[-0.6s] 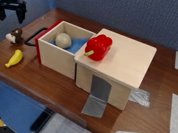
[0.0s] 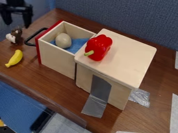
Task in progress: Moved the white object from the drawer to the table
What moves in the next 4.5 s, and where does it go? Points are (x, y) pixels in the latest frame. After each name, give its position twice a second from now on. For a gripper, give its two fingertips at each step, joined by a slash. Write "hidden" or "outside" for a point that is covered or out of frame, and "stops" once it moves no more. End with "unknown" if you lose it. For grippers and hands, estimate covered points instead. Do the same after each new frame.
off-white round object: (63, 41) (63, 41) (63, 41) (63, 41) (63, 41) (65, 41) (65, 40) (61, 37) (47, 34) (32, 55)
black robot gripper: (9, 24)/(27, 28) (32, 27)/(51, 31) (55, 29)/(75, 34) (56, 33)/(76, 38) (52, 39)/(73, 43) (54, 44)/(74, 47) (54, 45)/(74, 47) (51, 41)/(71, 45) (37, 40)/(58, 44) (23, 58)/(42, 65)

